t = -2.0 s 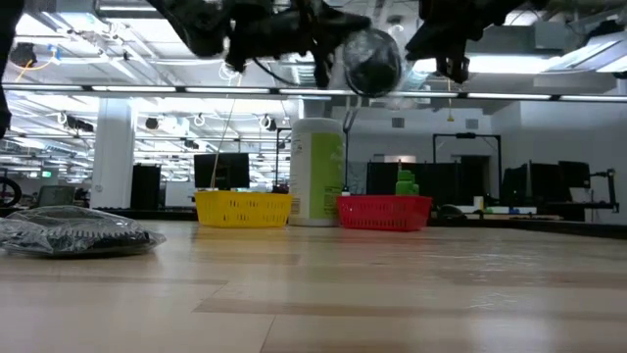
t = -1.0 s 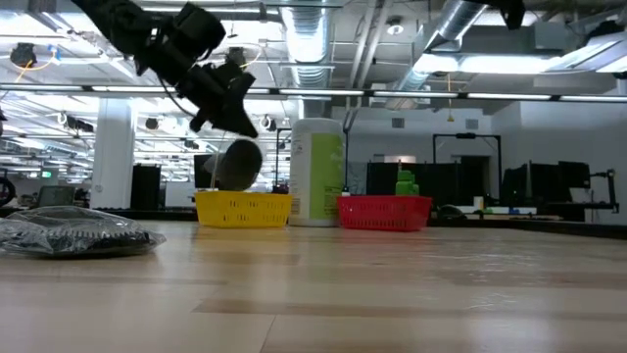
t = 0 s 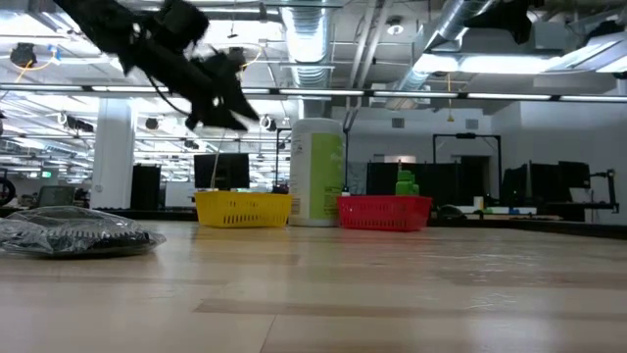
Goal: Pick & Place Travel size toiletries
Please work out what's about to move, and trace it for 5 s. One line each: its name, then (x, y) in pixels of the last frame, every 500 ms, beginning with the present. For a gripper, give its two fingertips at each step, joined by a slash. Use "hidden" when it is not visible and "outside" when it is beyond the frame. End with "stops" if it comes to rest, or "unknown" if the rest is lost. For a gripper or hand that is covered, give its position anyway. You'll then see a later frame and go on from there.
black travel brush in plastic wrap: (78, 232) (78, 232) (78, 232) (78, 232) (80, 231) (83, 229) (100, 215) (174, 151) (254, 93) (260, 92) (267, 113)
robot's left gripper: (249, 129)/(260, 119) (202, 108)/(200, 80) (92, 197)/(92, 174) (40, 225)/(11, 202) (64, 221)/(33, 203) (58, 247)/(29, 240) (48, 239)/(46, 238) (159, 161)/(159, 161) (237, 110)/(237, 110) (243, 107)/(243, 107) (250, 130)/(250, 130)
robot's right gripper: (461, 0)/(463, 25) (461, 1)/(463, 24) (461, 1)/(463, 25) (464, 8)/(466, 32) (464, 8)/(466, 32) (464, 10)/(466, 33) (464, 10)/(466, 33) (464, 10)/(466, 33) outside (514, 14)/(514, 14) (486, 57)/(486, 57)

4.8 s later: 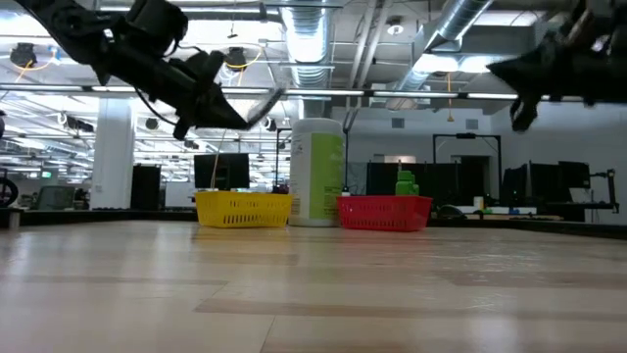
black travel brush in plastic wrap: (265, 107) (270, 122) (266, 144) (252, 196) (249, 206) stops
robot's left gripper: (246, 123)/(246, 123) (252, 137)/(252, 137) (248, 155)/(248, 155) (236, 173)/(240, 171) (216, 119)/(223, 114) (182, 81)/(182, 81) (164, 48)/(164, 48) (162, 74)/(162, 74) (153, 67)/(153, 67) stops
robot's right gripper: (483, 61)/(483, 61) (491, 67)/(491, 67) (478, 112)/(478, 112) stops

